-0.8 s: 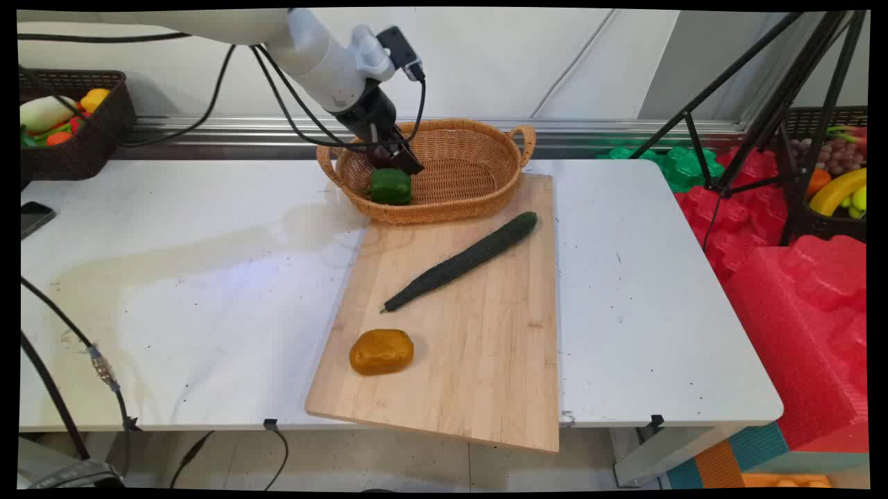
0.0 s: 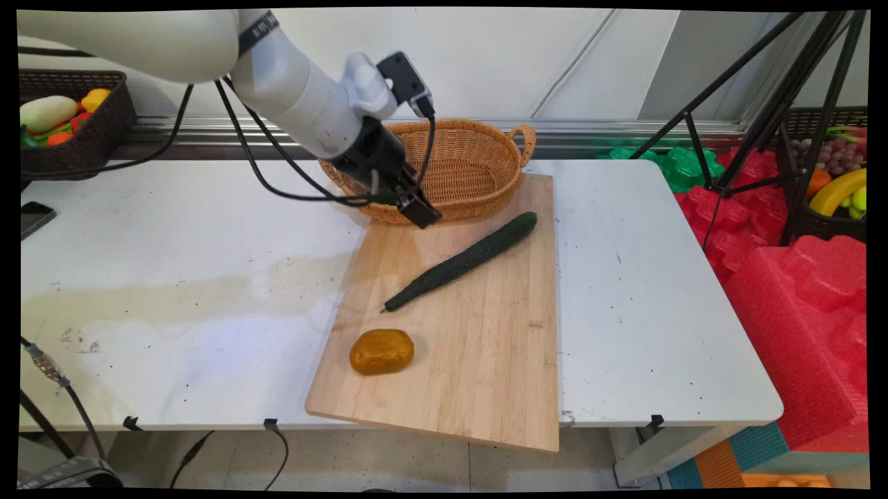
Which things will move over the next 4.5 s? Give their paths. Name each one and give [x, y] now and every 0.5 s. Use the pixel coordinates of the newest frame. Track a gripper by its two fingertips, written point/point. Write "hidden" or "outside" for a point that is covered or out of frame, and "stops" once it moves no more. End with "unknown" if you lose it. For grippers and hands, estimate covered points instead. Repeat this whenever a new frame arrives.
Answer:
dark green cucumber: [463, 261] [463, 261] [463, 261] [465, 262] [466, 263] [477, 246] [491, 177] [467, 138] [445, 144] [438, 164]
black robot gripper: [431, 223]/[418, 201] [443, 250]/[428, 228] [454, 278]/[438, 256] [454, 282]/[442, 263] [454, 283]/[445, 268] [464, 267]/[456, 252] [473, 202]/[463, 186] [457, 160]/[444, 146] [444, 161]/[430, 148] [439, 176]/[426, 164]

